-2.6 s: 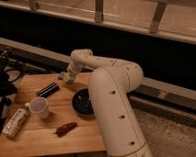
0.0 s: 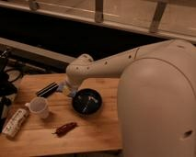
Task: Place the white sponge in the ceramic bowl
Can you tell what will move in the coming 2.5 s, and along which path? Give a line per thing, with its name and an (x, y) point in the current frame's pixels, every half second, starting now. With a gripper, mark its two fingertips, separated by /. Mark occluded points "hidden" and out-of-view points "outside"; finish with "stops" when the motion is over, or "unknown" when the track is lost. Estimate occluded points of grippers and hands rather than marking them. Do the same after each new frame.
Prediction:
white sponge: (66, 91) (67, 92) (77, 91) (78, 92) (79, 92) (79, 92)
robot's right gripper: (69, 90)/(69, 89) (70, 91)/(71, 90) (77, 89)/(78, 88) (84, 95)/(89, 92) (77, 94)/(87, 87) (75, 97)/(90, 86)

